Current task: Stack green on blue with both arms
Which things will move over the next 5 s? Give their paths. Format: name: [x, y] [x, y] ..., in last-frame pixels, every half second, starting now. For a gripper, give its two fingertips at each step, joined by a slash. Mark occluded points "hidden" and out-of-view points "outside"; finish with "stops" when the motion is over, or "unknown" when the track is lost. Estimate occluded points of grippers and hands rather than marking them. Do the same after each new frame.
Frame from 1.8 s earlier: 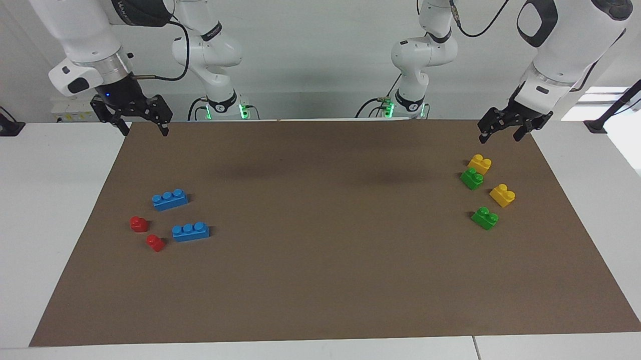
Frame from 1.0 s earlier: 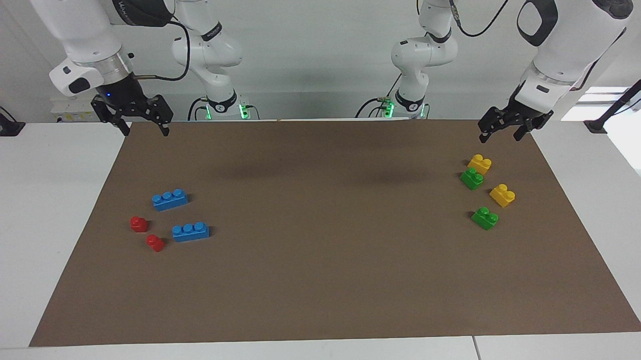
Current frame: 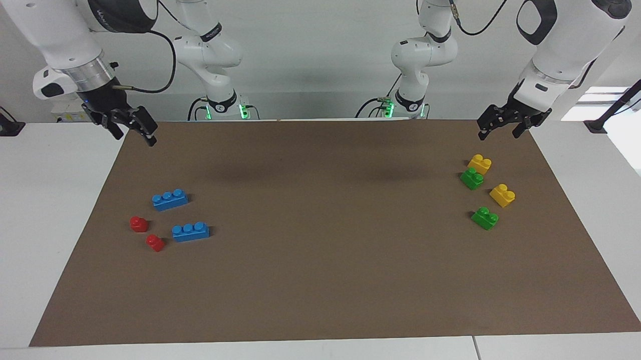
robot's left gripper: [484, 137]/[515, 135] [481, 144]/[508, 137] [481, 160]/[500, 146] [480, 187]/[496, 171] [478, 207]/[491, 190] [481, 220]/[493, 202] [481, 226]/[492, 208] [488, 228]/[500, 210] [487, 230]/[498, 212] [486, 230]/[496, 213] [487, 229]/[494, 217]
robot's right gripper: [121, 137]/[152, 143] [147, 152]/[159, 169] [157, 181]/[163, 204] [164, 193]/[164, 219] [168, 200]/[169, 225] [171, 208]/[171, 234] [176, 213]/[175, 238] [180, 219]/[179, 244] stops

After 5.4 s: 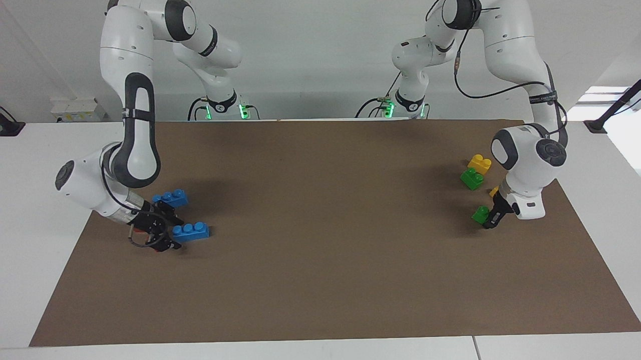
long blue brick: [191, 232] [191, 232] [192, 230] [233, 232] [266, 221] [296, 214] [315, 208] [325, 202] stops
green brick: [484, 216] [483, 215] [477, 208] [466, 187] [453, 173] [428, 170] [402, 168] [362, 173] [338, 182] [331, 187] [329, 189]
robot's left gripper: [488, 226]/[492, 220] [488, 227]/[492, 220] [481, 218]/[485, 210] [472, 199]/[474, 191] [459, 182]/[458, 173] [437, 179]/[434, 170] [416, 177]/[413, 168] [369, 183]/[367, 175] [344, 190]/[343, 182] [339, 197]/[338, 189] [336, 197]/[335, 189]
robot's right gripper: [182, 226]/[179, 247] [182, 229]/[181, 245] [183, 234]/[184, 242] [221, 236]/[222, 245] [261, 220]/[261, 230] [287, 213]/[286, 223] [303, 209]/[303, 217] [316, 202]/[316, 210] stops

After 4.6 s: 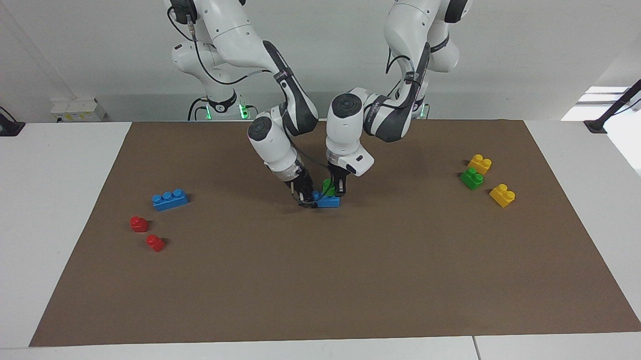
robot's left gripper: [338, 197]/[337, 189] [336, 198]/[335, 190] [335, 199]/[334, 192] [336, 201]/[335, 193] [351, 206]/[347, 185] [377, 204]/[371, 182] [402, 202]/[398, 180] [437, 201]/[436, 178] [479, 190]/[487, 169] [489, 174]/[511, 161] [486, 156]/[518, 152]
robot's right gripper: [315, 200]/[315, 207] [314, 200]/[315, 207] [314, 200]/[314, 207] [314, 200]/[314, 207] [309, 196]/[308, 213] [307, 196]/[306, 214] [297, 200]/[296, 218] [264, 202]/[266, 220] [218, 187]/[229, 205] [180, 169]/[205, 174] [157, 151]/[186, 152]

